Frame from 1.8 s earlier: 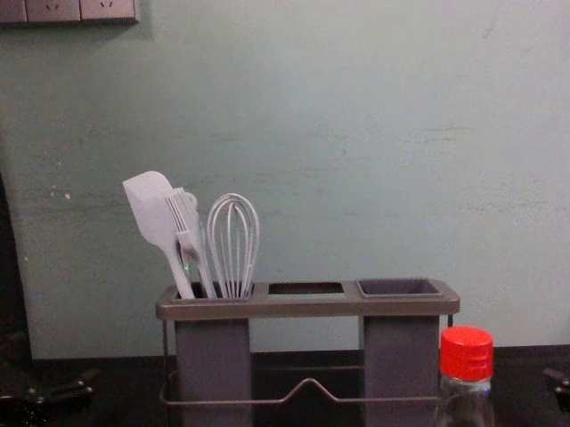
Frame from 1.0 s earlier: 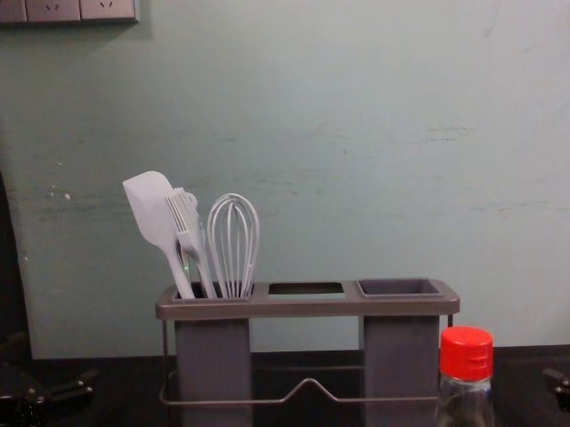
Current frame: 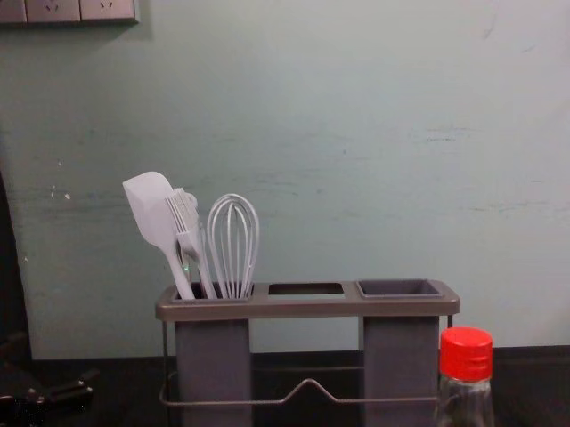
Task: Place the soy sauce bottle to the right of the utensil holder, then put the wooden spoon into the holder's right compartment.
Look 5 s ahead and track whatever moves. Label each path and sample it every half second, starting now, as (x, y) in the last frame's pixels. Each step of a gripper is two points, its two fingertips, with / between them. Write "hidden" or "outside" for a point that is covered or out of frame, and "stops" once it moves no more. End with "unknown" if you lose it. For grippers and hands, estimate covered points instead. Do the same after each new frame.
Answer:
glass soy sauce bottle with red cap: (465, 409) (465, 409) (465, 409) (465, 409) (465, 409) (465, 409) (466, 408) (478, 403) (512, 389) (547, 375) (552, 362)
right gripper: outside outside (541, 425)/(568, 378) (472, 407)/(514, 356) (427, 388)/(473, 335) (416, 377)/(458, 329) (414, 367)/(449, 328) (432, 355)/(456, 328) (475, 331)/(498, 307) (518, 307)/(541, 287) (524, 288)/(548, 272)

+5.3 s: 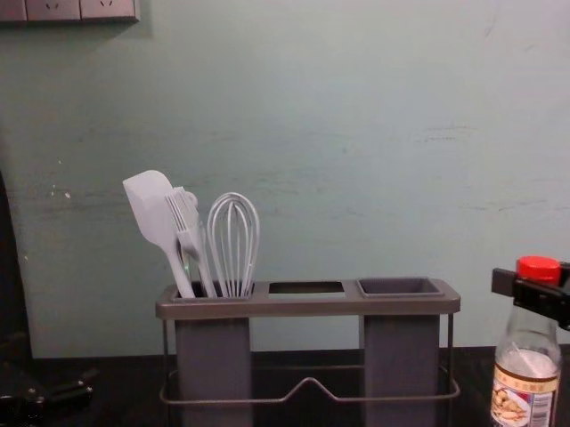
glass soy sauce bottle with red cap: (528, 356) (517, 355) (509, 361) (504, 364) stops
right gripper: (494, 280)/(520, 267) (485, 282)/(510, 270) (477, 289)/(502, 276) (470, 294)/(501, 280) (463, 296)/(508, 278) (466, 285)/(519, 265) (481, 254)/(535, 235) (468, 321)/(516, 284) (447, 413)/(488, 352) outside outside

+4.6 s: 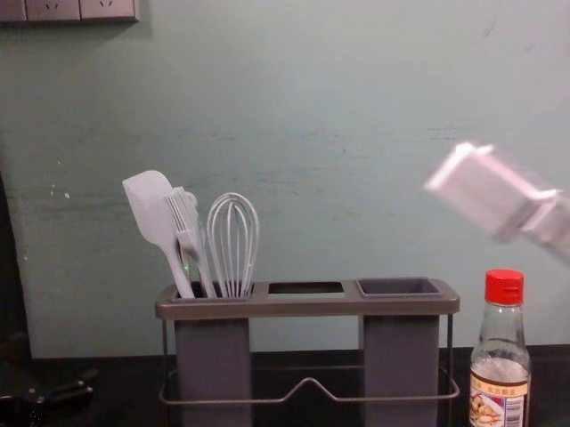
wooden spoon: hidden hidden hidden hidden hidden hidden hidden (327, 371) (391, 244) (385, 125) (365, 126)
right gripper: outside outside outside outside outside outside outside (268, 348)/(333, 329) (294, 179)/(363, 138) (309, 56)/(374, 15) (301, 63)/(365, 27)

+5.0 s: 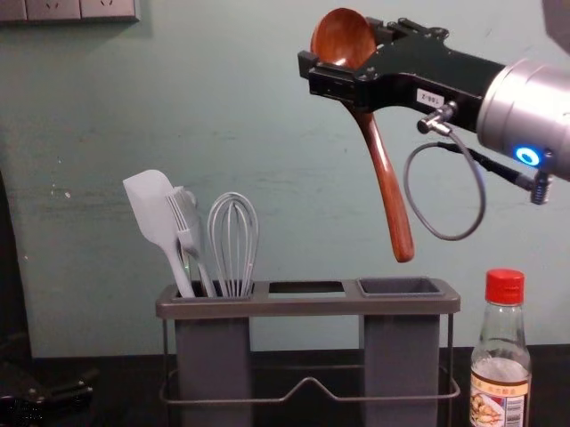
wooden spoon: (365, 126) (358, 145) (352, 164) (366, 193) (381, 222) (387, 251) (389, 268) (382, 286) (377, 300) stops
right gripper: (301, 63)/(365, 27) (297, 84)/(360, 47) (292, 104)/(354, 68) (307, 133)/(370, 97) (322, 162)/(385, 126) (329, 189)/(391, 155) (333, 207)/(395, 170) (331, 213)/(395, 174) (330, 216)/(397, 175) (334, 206)/(402, 166) (356, 185)/(426, 147)

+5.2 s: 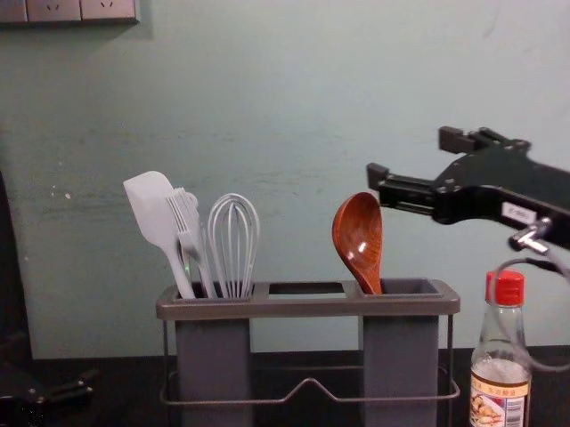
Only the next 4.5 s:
right gripper: (370, 174)/(441, 138) (482, 205)/(548, 164) outside outside outside (533, 362)/(568, 329) stops

